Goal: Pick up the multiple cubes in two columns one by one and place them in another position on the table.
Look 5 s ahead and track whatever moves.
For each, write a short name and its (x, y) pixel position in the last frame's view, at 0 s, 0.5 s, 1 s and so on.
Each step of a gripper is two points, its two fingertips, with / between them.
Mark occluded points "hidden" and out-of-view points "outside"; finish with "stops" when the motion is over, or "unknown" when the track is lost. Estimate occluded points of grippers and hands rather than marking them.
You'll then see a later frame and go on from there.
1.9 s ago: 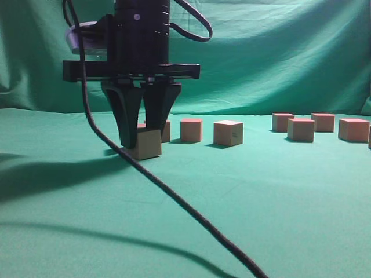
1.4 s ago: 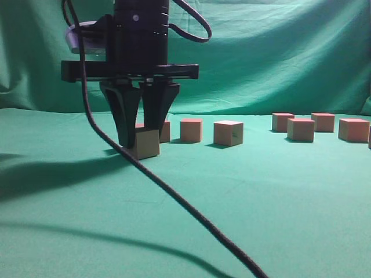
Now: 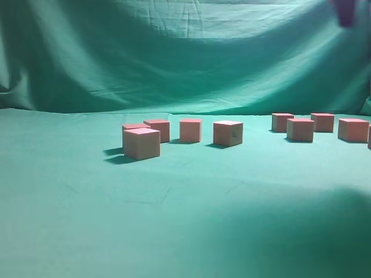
pink cube: (370, 137) (370, 137) (370, 137) hidden hidden (246, 79) (178, 112) (180, 145) (179, 150) stops
black robot gripper: (346, 25)/(370, 20) outside (370, 118)/(370, 118) (369, 135)/(370, 134) (308, 93)/(326, 90) (232, 76)/(259, 71) (164, 113)/(187, 106) (166, 146)/(187, 139) (160, 149)/(190, 140) (153, 85)/(197, 78) (246, 48)/(292, 43)

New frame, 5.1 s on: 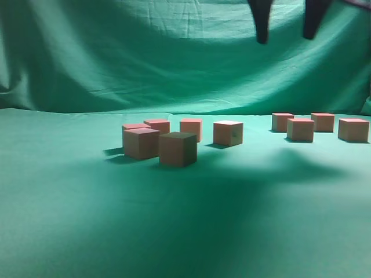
pink cube: (300, 130) (300, 130) (303, 130) (289, 121) (265, 106) (241, 91) (230, 107) (229, 148) (226, 158) stops
black robot gripper: (263, 42)/(309, 38) (280, 116)/(327, 115) (288, 129)/(318, 127) (275, 126)/(301, 123) (247, 111)/(279, 108) (220, 96)/(257, 93) (208, 113)/(246, 111) (208, 154)/(244, 153) (180, 148)/(248, 151) (224, 101)/(285, 88) (311, 75)/(353, 69)

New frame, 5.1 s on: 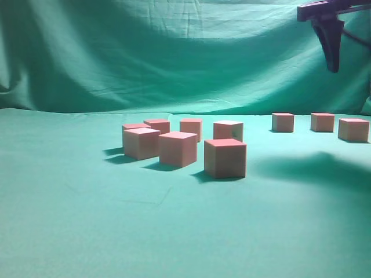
pink cube: (354, 130) (354, 130) (356, 124) (350, 88) (327, 1) (263, 38) (241, 151) (228, 155) (216, 159) (207, 153) (219, 173)
black robot gripper: (334, 71)/(370, 69) (339, 106)/(370, 105) (343, 120)/(370, 119) (343, 104)/(369, 102) outside (243, 38)/(281, 33) (224, 151)/(259, 142) (212, 156)/(246, 146) (200, 160)/(233, 149) (192, 154)/(224, 144) (203, 180)/(235, 166)

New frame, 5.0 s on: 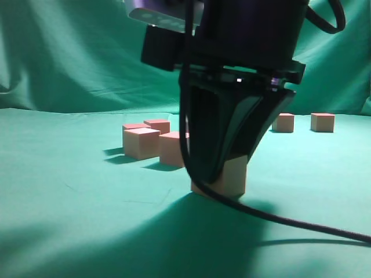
pink cube: (283, 122) (283, 122) (283, 122) (283, 122) (283, 122) (283, 122) (283, 122) (283, 122) (280, 122) (277, 64) (228, 6)
black robot gripper: (203, 180)/(235, 166) (204, 179)/(234, 165) (204, 178)/(234, 164) (199, 162)/(232, 151) (174, 90)/(224, 86) (255, 37)/(301, 28) (286, 72)/(330, 71) (262, 111)/(299, 109) (270, 124)/(289, 122) (266, 67)/(287, 64) outside

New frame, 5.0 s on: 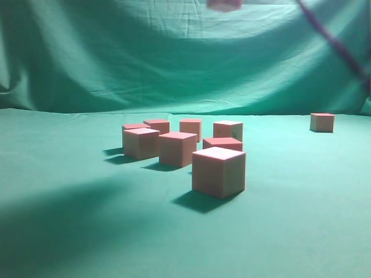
pink cube: (224, 1) (175, 81) (136, 146) (141, 170) (153, 172) (153, 173) (153, 175) stops
black robot gripper: outside (134, 122)/(166, 109) (117, 151)/(149, 139) (125, 178)/(152, 162) (137, 181)/(162, 164) (131, 153)/(161, 139) (117, 74)/(160, 68) (207, 42)/(254, 34) (310, 56)/(359, 53) (306, 111)/(350, 110) (312, 121)/(337, 119)

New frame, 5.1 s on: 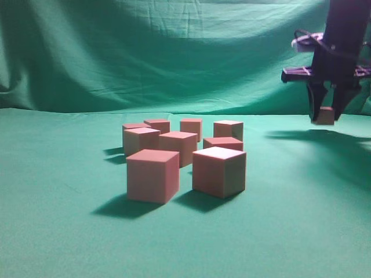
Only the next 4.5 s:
pink cube: (323, 116) hidden hidden hidden hidden (94, 157) (92, 161) (89, 167) stops
black robot gripper: (314, 121)/(335, 120) outside outside outside outside (76, 169)/(119, 158) (58, 172)/(124, 155) (34, 177)/(130, 152) outside outside

